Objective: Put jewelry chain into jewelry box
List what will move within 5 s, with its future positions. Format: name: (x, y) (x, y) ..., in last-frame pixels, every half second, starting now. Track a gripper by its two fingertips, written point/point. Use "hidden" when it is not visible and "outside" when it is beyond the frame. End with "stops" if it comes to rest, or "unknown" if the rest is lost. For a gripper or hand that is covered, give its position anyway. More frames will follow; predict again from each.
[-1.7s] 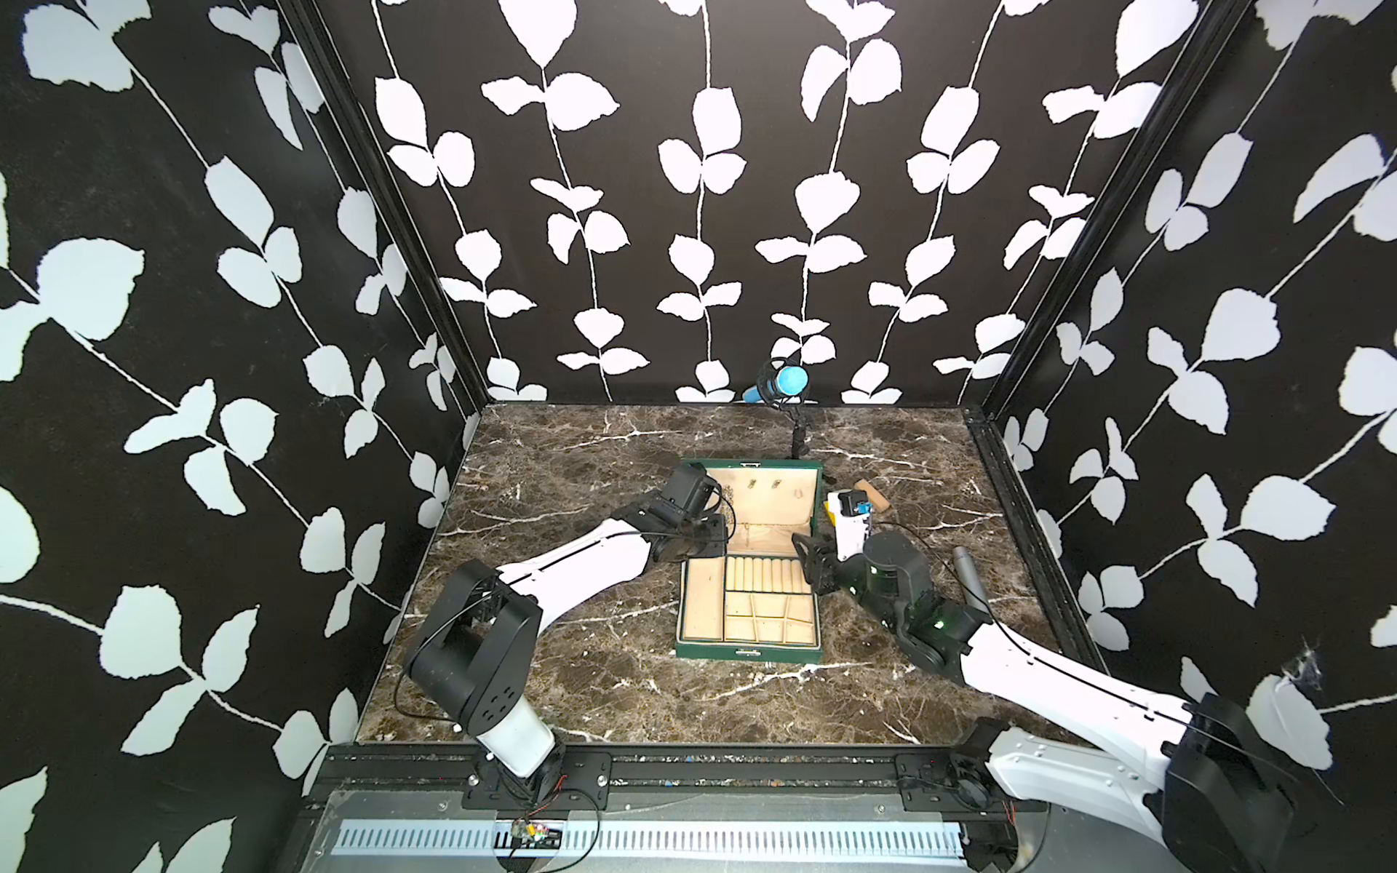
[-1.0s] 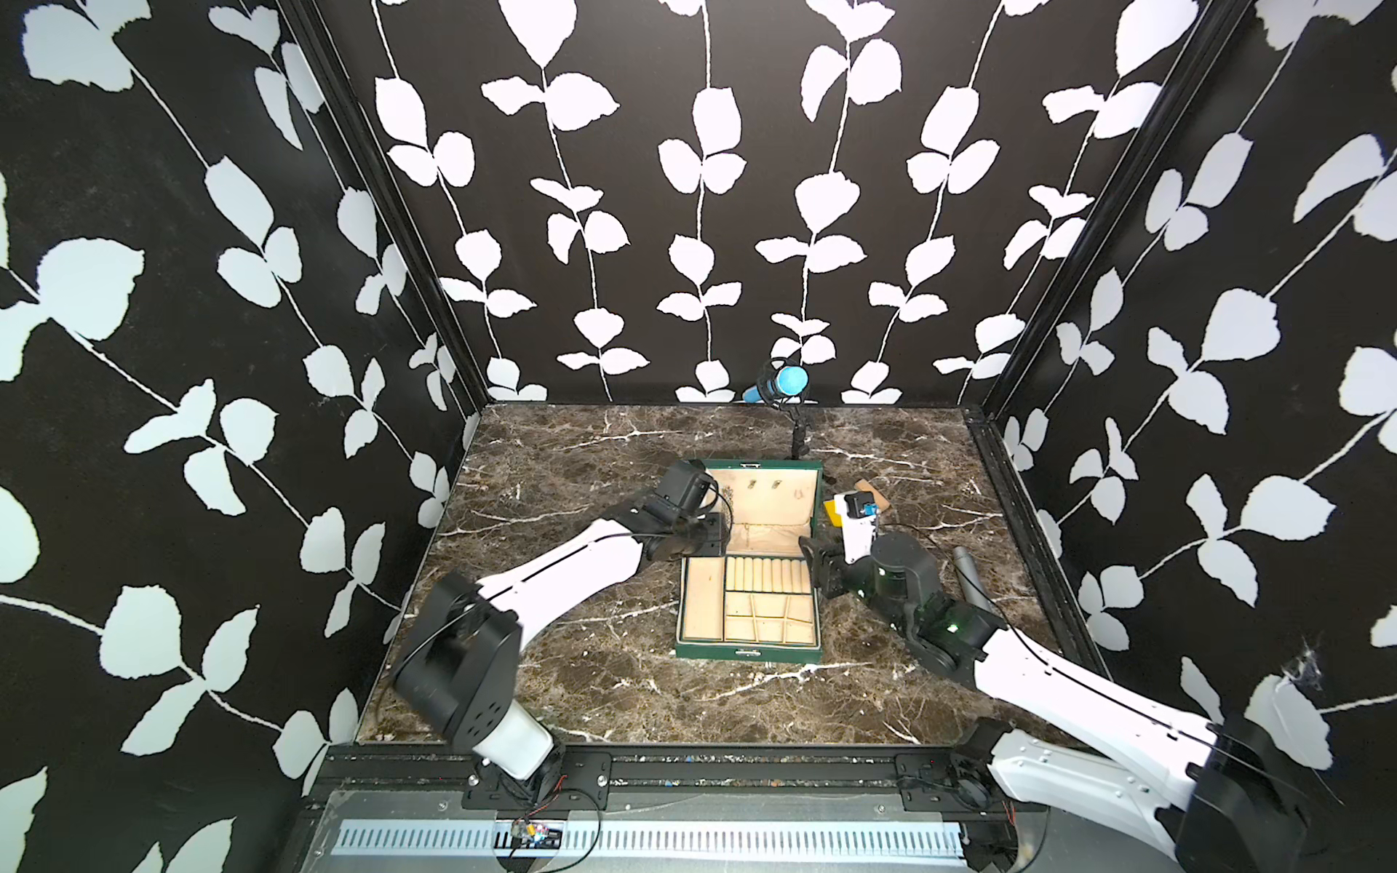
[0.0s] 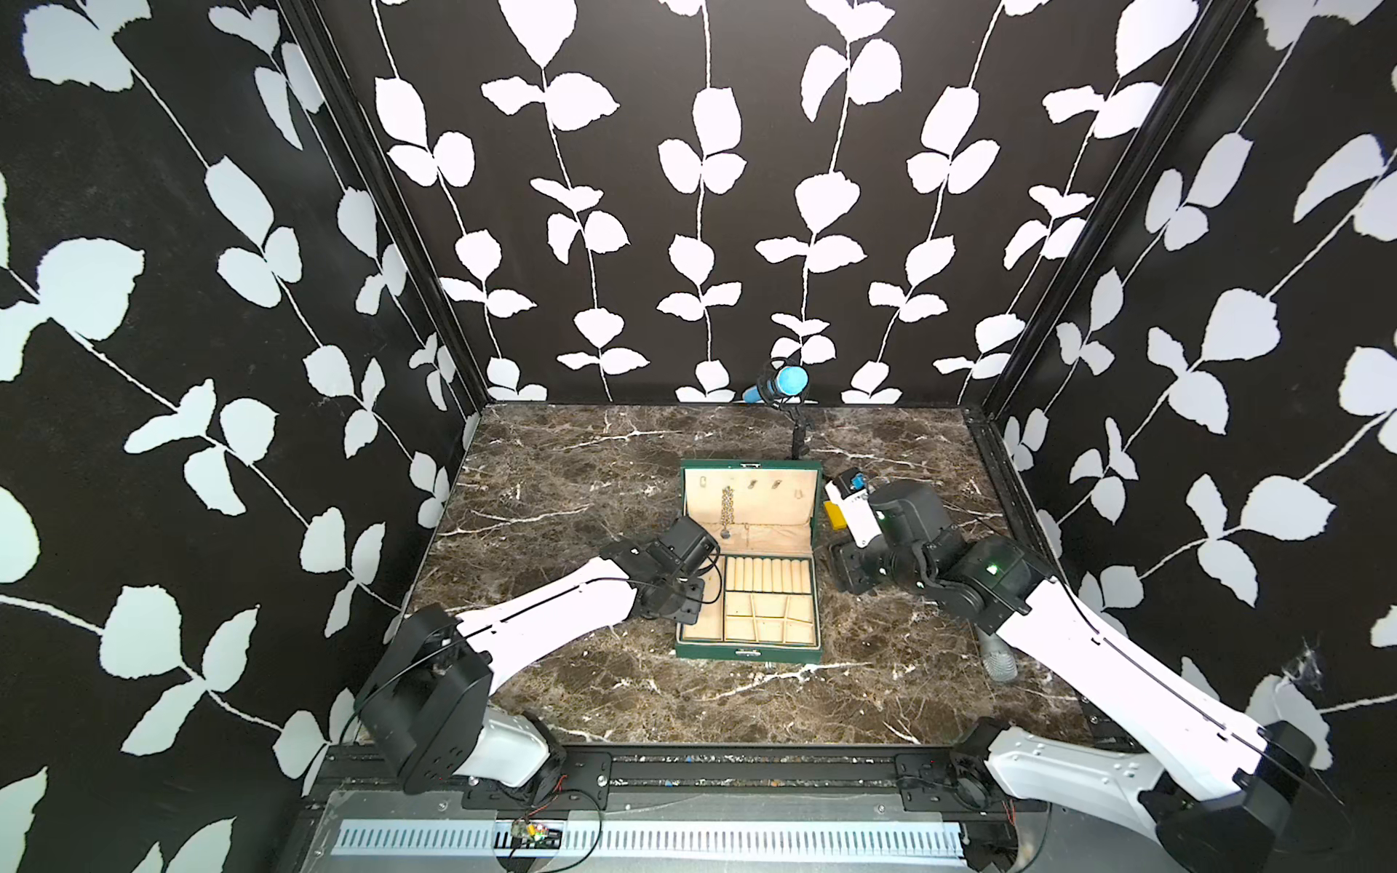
left gripper: (674, 605)/(692, 607) (673, 613)/(690, 615) (672, 615)/(690, 618) (671, 617)/(688, 620) (668, 620)/(685, 624) (667, 626)/(684, 630) (670, 635)/(687, 640) stops
right gripper: (832, 557)/(843, 543) (785, 532)/(798, 521) (756, 529)/(765, 516) (753, 530)/(759, 517) (764, 529)/(769, 516) (768, 530)/(773, 517) (763, 534)/(767, 521) (757, 531)/(761, 518) (752, 523)/(756, 512) stops

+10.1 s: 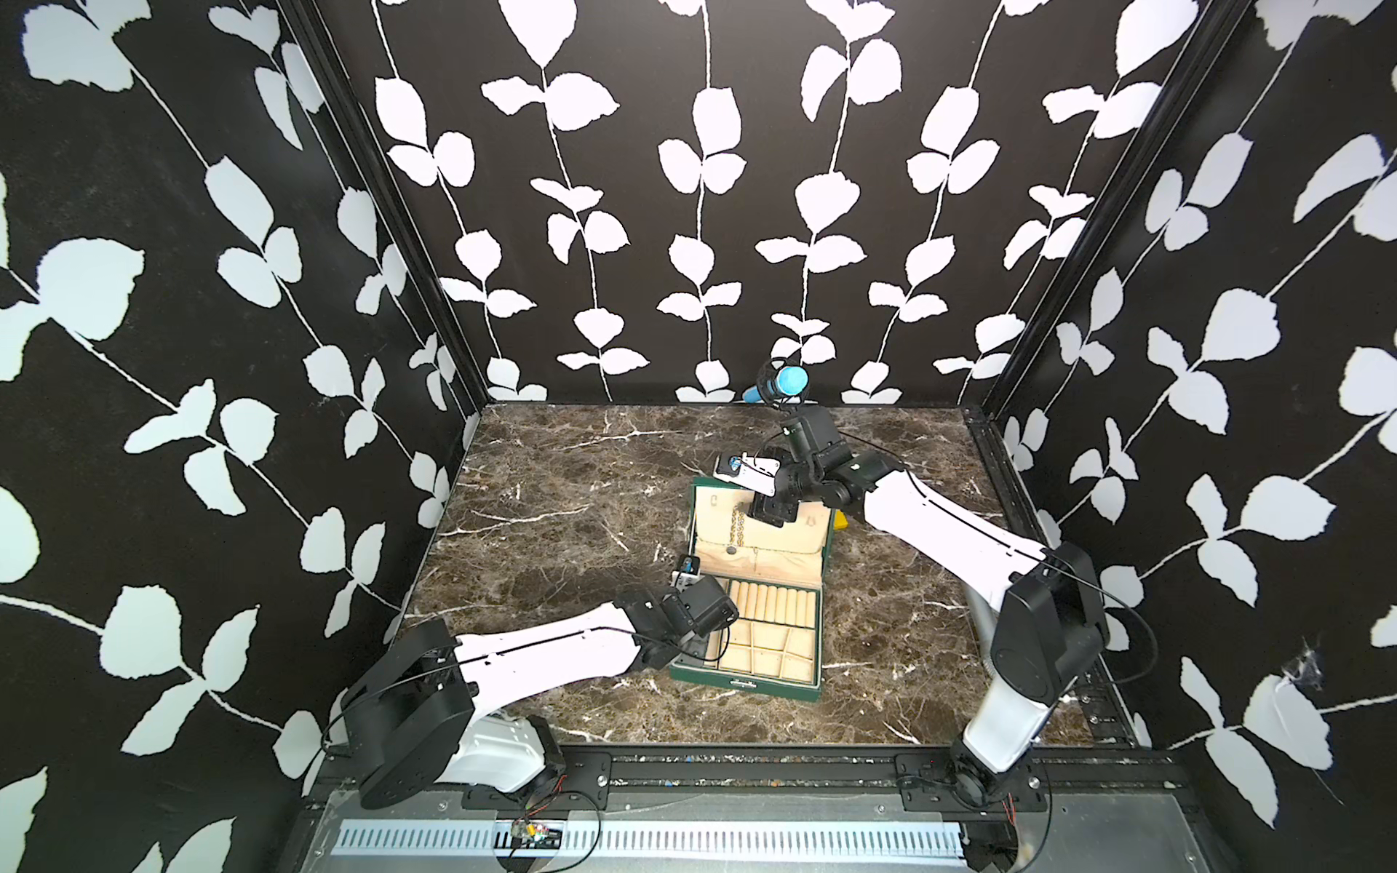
right gripper: (747, 515)/(753, 504) (744, 517)/(751, 506) (742, 518)/(748, 507) (746, 519)/(753, 508) (777, 516)/(787, 505) (808, 524)/(822, 514) (779, 569)/(794, 564) (757, 577)/(771, 570) (748, 580)/(761, 571) (745, 577)/(758, 566) (748, 571)/(760, 557)

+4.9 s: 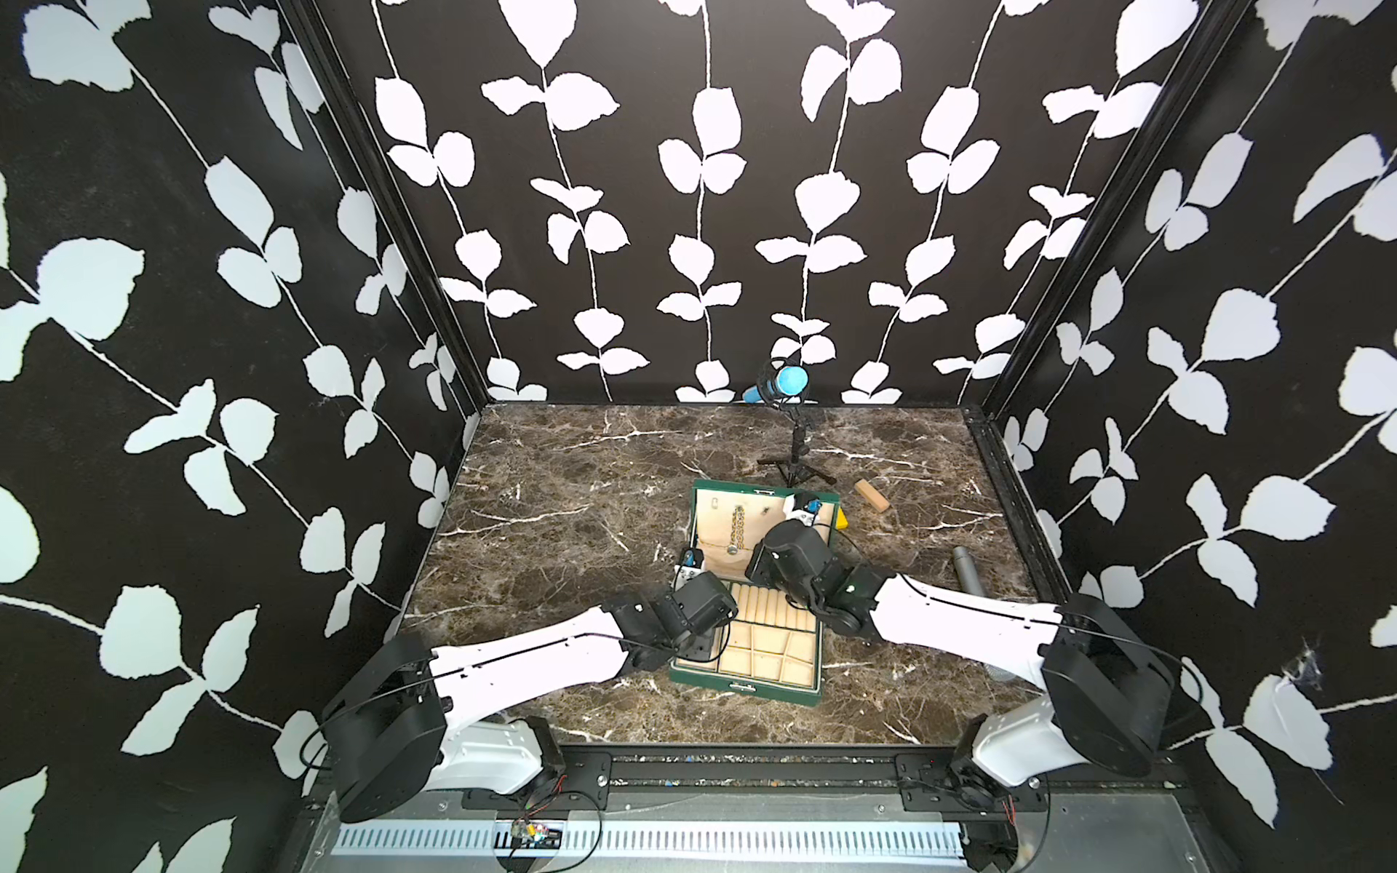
right gripper: (747, 572)/(760, 559) (753, 567)/(764, 551) (761, 547)/(776, 537) (774, 553)/(794, 544) stops

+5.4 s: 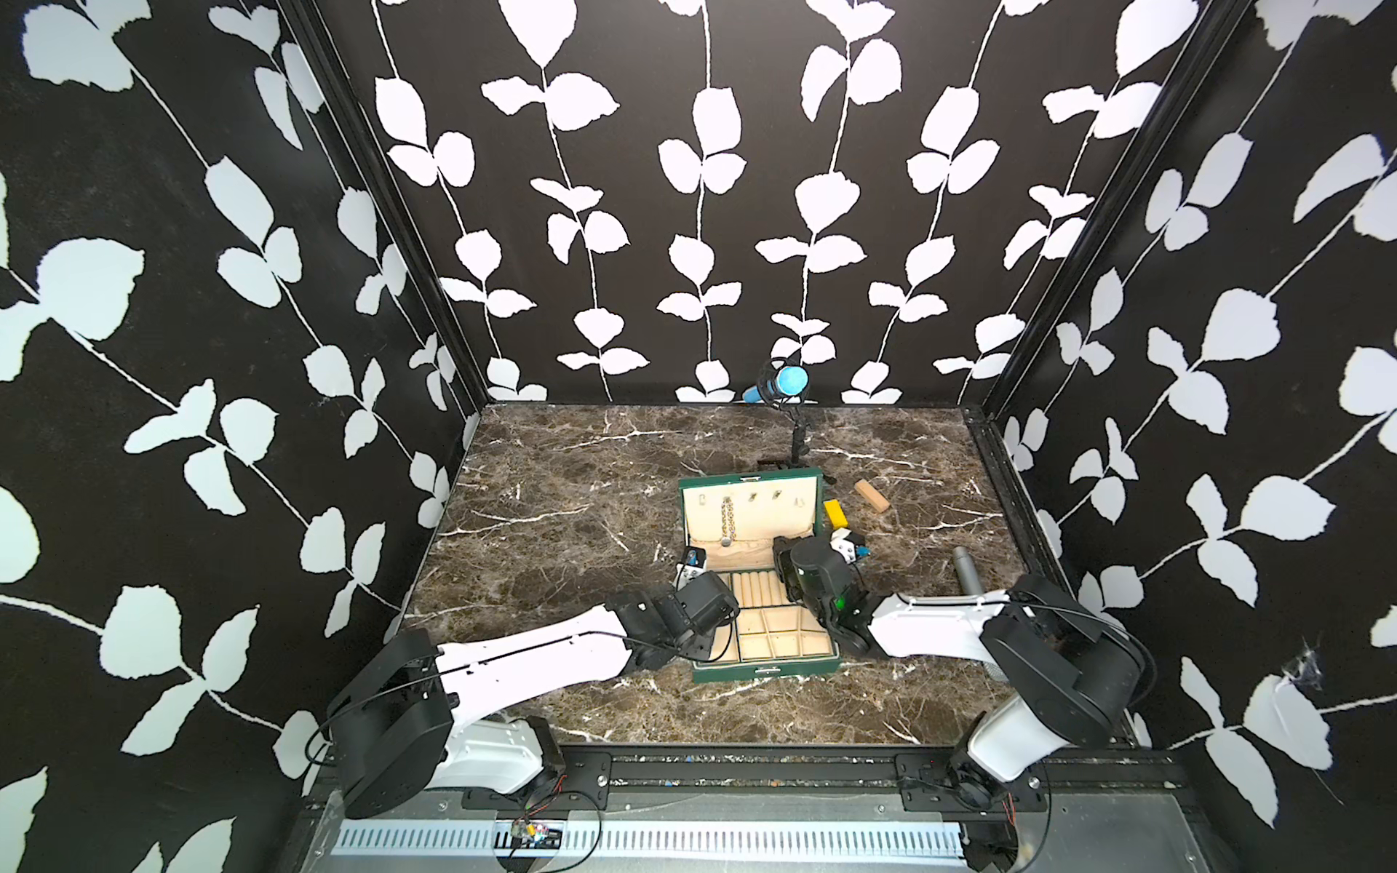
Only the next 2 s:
left gripper: (683, 635)/(701, 639) (671, 632)/(692, 638) (658, 629)/(684, 636) (635, 613)/(664, 621) (570, 543)/(598, 548)
right gripper: (775, 550)/(784, 537) (771, 541)/(790, 532) (767, 533)/(796, 528) (779, 525)/(814, 522) (856, 518)/(881, 511)

